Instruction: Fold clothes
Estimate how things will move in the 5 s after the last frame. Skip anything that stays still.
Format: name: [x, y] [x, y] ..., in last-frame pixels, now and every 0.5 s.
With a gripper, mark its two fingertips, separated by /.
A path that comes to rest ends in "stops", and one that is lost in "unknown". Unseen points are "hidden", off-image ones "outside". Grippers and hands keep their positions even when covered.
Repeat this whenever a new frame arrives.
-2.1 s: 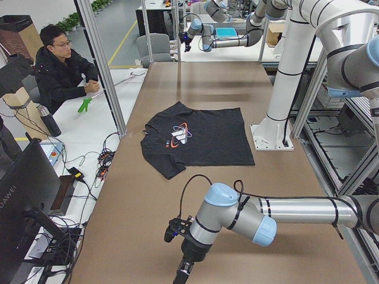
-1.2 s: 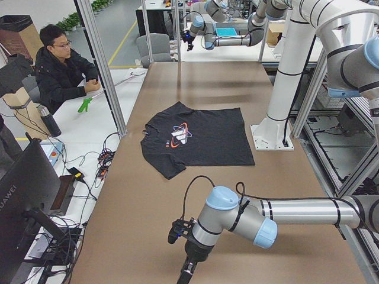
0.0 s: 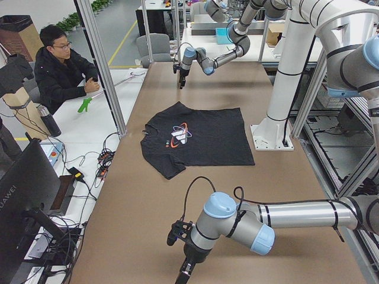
left gripper: [175, 283]/[181, 283] [176, 283]/[182, 283] [176, 283]/[182, 283] [176, 283]/[182, 283] [177, 283]/[183, 283] [178, 283]/[183, 283] [177, 283]/[183, 283] [176, 283]/[182, 283] [175, 282]/[181, 283] [171, 259]/[176, 261] [164, 212]/[168, 214]
right gripper: [180, 89]/[182, 88] [180, 93]/[182, 92] [180, 98]/[182, 97] [179, 102]/[181, 102] [181, 106]/[183, 106] [183, 109]/[184, 109] [181, 113]/[182, 113] [178, 116]/[179, 116] [177, 118]/[179, 118] [178, 119]/[180, 119] [179, 120]/[181, 120]

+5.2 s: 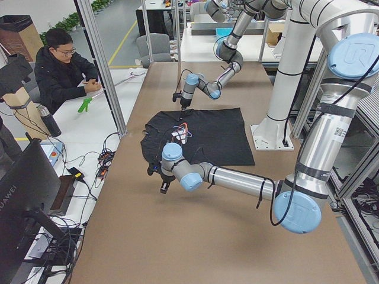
left gripper: [161, 192]/[165, 193] [160, 184]/[164, 186] [160, 181]/[164, 182] [162, 179]/[164, 179] [164, 171]/[166, 171] [167, 153]/[169, 153] [168, 139]/[170, 140] [165, 137]/[168, 138] [162, 134]/[165, 136] [180, 139]/[182, 141] [198, 144]/[201, 146]
right gripper: [179, 120]/[182, 120] [180, 120]/[182, 120] [180, 120]/[183, 120] [181, 119]/[183, 119] [181, 119]/[184, 119] [183, 117]/[185, 117] [184, 116]/[186, 116] [184, 115]/[186, 115] [184, 114]/[187, 114] [198, 111]/[201, 111] [213, 108]/[216, 108]

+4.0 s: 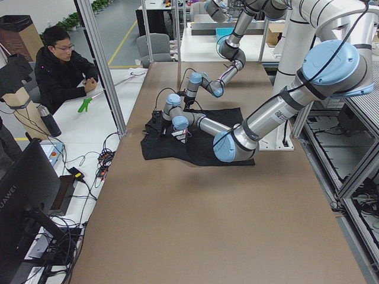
left gripper: [162, 134]/[165, 135] [181, 139]/[184, 141] [199, 144]/[202, 146] [212, 147]/[214, 150] [213, 147]/[216, 149] [215, 147]/[217, 149] [216, 147]/[218, 149] [228, 152]/[230, 154] [241, 157]/[243, 159] [255, 163]/[257, 164] [256, 163]/[257, 164]
right gripper: [184, 114]/[187, 114] [199, 111]/[202, 111] [214, 108]/[217, 108] [226, 107]/[229, 107] [232, 107]/[235, 107] [237, 107]/[240, 108] [238, 107]/[241, 108] [239, 107]/[242, 108] stops

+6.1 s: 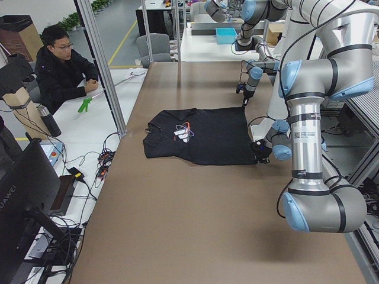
black printed t-shirt: [201, 136] [195, 136] [190, 135] [185, 135] [181, 135] [177, 134] [175, 135] stops
left gripper: [256, 163]/[258, 163] [240, 155]/[242, 156] [224, 148]/[225, 149] [208, 148]/[209, 149] [192, 149]/[194, 150] [176, 150]/[178, 151] [165, 155]/[166, 156] [157, 158]/[160, 159] [150, 161]/[154, 161] [142, 164]/[148, 163] [142, 164]/[147, 163]
right gripper: [242, 106]/[244, 107] [228, 103]/[230, 104] [213, 100]/[215, 100] [199, 99]/[201, 99] [186, 98]/[187, 98] [172, 97]/[174, 97] [167, 99]/[169, 99] [165, 100]/[167, 101] [163, 101]/[165, 101] [161, 101]/[163, 102] [175, 105]/[178, 106]

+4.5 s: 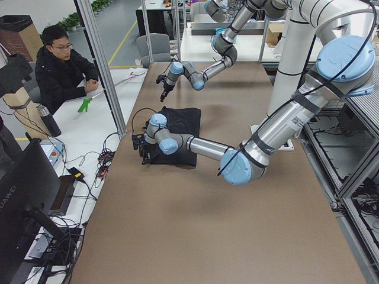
black printed t-shirt: [173, 137] [173, 137] [173, 137] [173, 137] [173, 137] [174, 136] [183, 134] [198, 132] [212, 130] [217, 130] [217, 130]
left gripper: [142, 164]/[147, 163] [142, 164]/[147, 163] [141, 163]/[147, 163] [141, 163]/[147, 163] [141, 163]/[147, 163] [141, 164]/[147, 163] [141, 164]/[148, 162] [149, 159]/[156, 157] [157, 154]/[164, 152] [171, 154]/[178, 153] [187, 157]/[194, 157]
right gripper: [160, 101]/[163, 102] [176, 105]/[178, 106] [191, 109]/[193, 110] [195, 110]/[197, 111] [197, 111]/[200, 111] [200, 108]/[202, 108] [216, 104]/[219, 104] [229, 106]/[232, 106] [242, 108]/[245, 108] [238, 108]/[241, 108] [227, 107]/[230, 107]

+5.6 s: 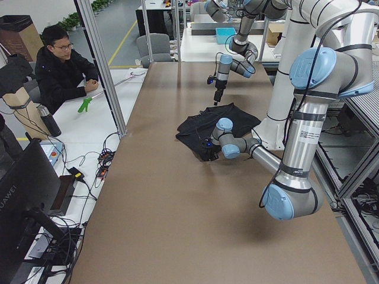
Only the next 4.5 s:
black printed t-shirt: [217, 130] [217, 130] [217, 130] [215, 130] [209, 133] [201, 134] [191, 135] [187, 135] stops
left gripper: [206, 160]/[212, 160] [205, 160]/[211, 161] [205, 160]/[209, 161] [200, 159]/[203, 160] [186, 157]/[189, 158] [170, 152]/[173, 152] [152, 142]/[155, 143] [146, 141]/[149, 141] [147, 144]/[151, 144] [149, 148]/[153, 147]
right gripper: [214, 105]/[217, 105] [213, 105]/[216, 105] [213, 105]/[215, 105] [212, 104]/[215, 104] [211, 103]/[214, 104] [210, 103]/[213, 104] [209, 103]/[212, 104] [211, 108]/[214, 108] [215, 116]/[218, 115] [218, 123]/[223, 122]

